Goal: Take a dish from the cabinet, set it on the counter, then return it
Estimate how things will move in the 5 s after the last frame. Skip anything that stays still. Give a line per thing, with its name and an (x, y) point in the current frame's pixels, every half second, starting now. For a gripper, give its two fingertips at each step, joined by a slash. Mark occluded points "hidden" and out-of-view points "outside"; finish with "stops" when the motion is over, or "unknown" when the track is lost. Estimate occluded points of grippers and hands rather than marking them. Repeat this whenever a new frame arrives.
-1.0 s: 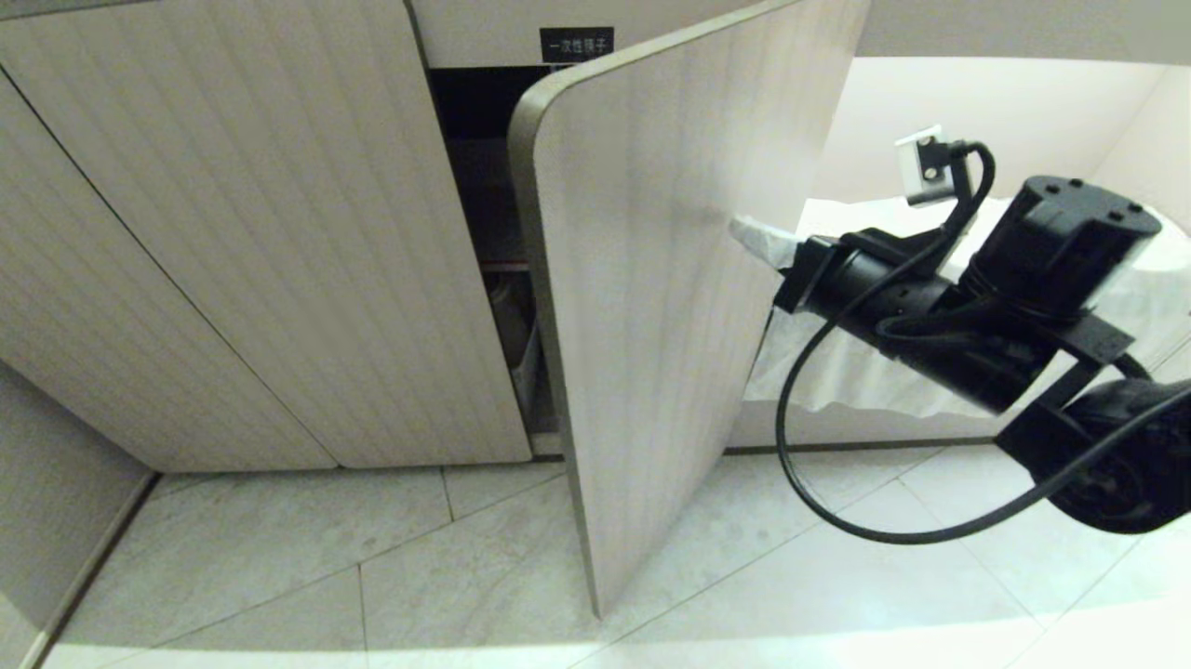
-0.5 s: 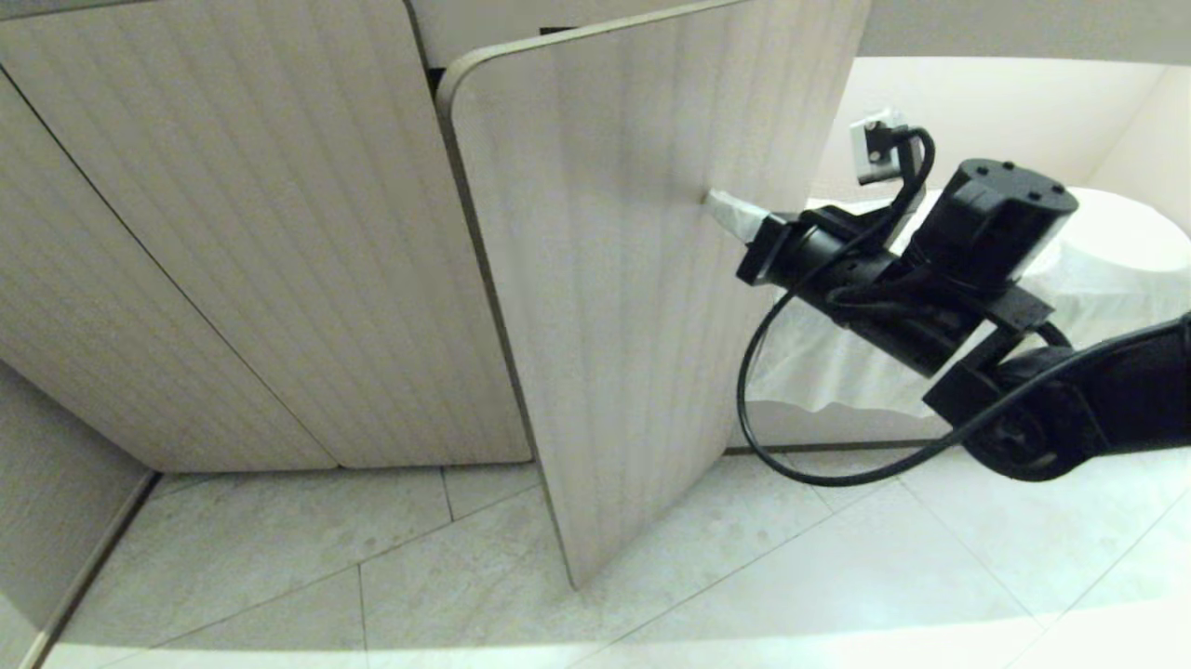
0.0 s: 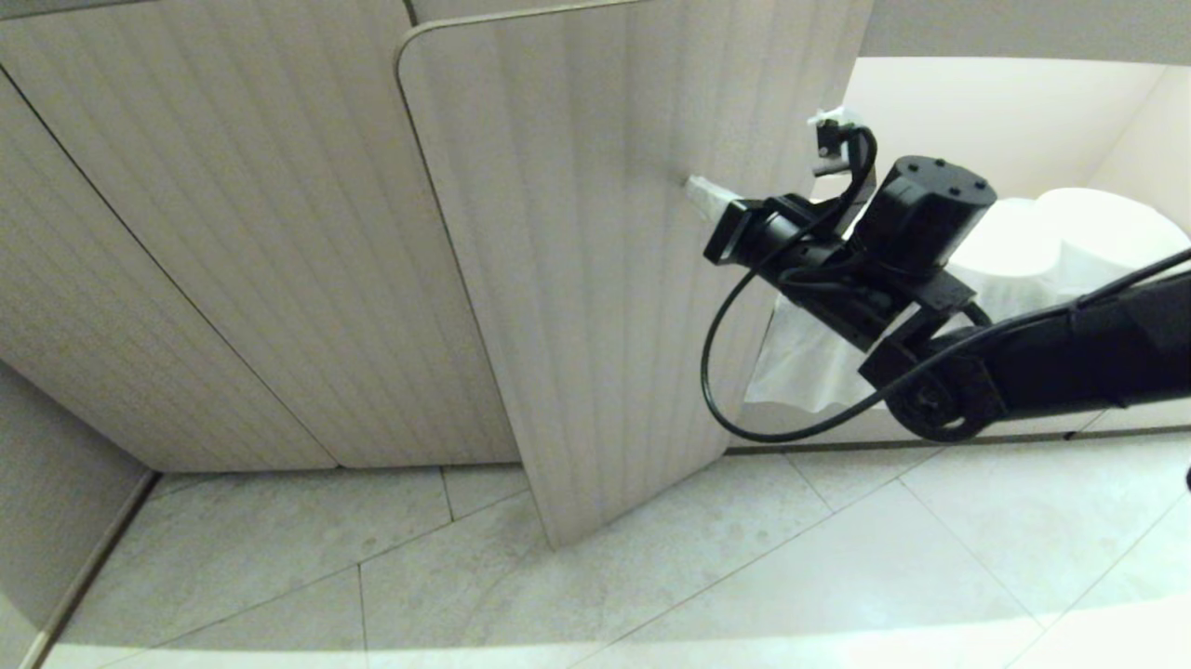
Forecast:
ribbed cabinet door: (623, 230) (623, 225) (627, 213) (631, 208) stops
robot's right gripper: (690, 185)/(692, 185) (685, 166)/(688, 167) (682, 136)/(684, 136) (686, 154)/(689, 154) (690, 162)/(692, 162) (701, 175)/(703, 175) (711, 204)/(713, 204) (769, 263)/(771, 263) (880, 290)/(881, 289) (1011, 383)/(1012, 382) (1136, 528)/(1140, 527)

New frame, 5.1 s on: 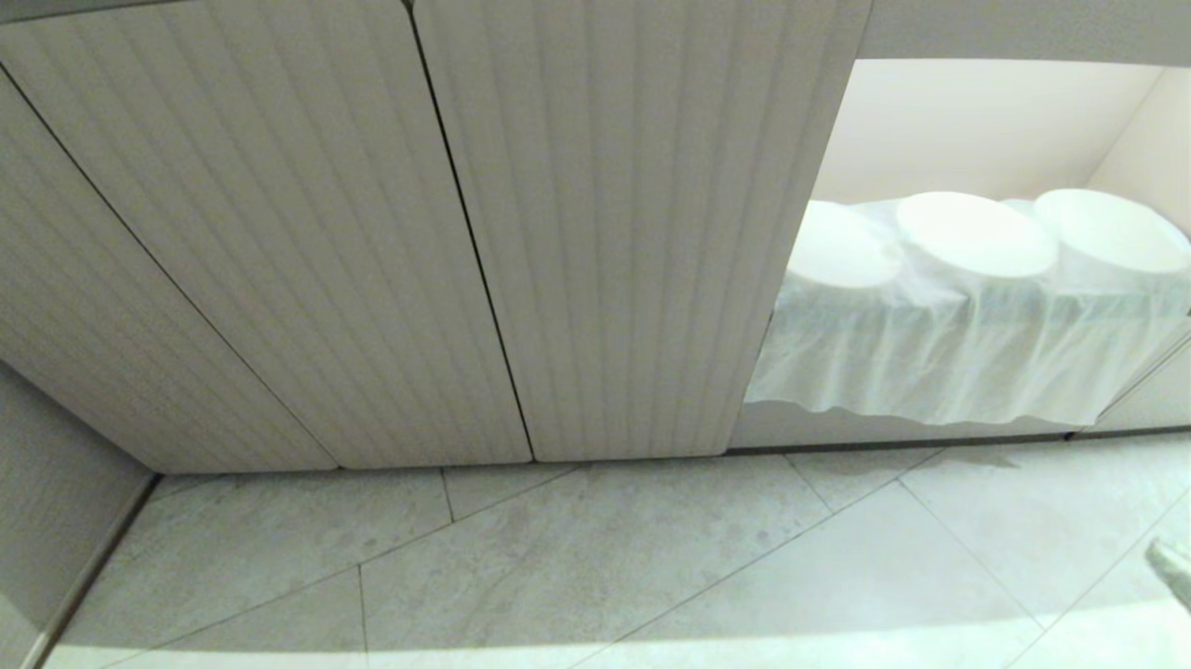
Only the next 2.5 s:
robot's right gripper: (1155, 548)/(1159, 547) outside outside stops

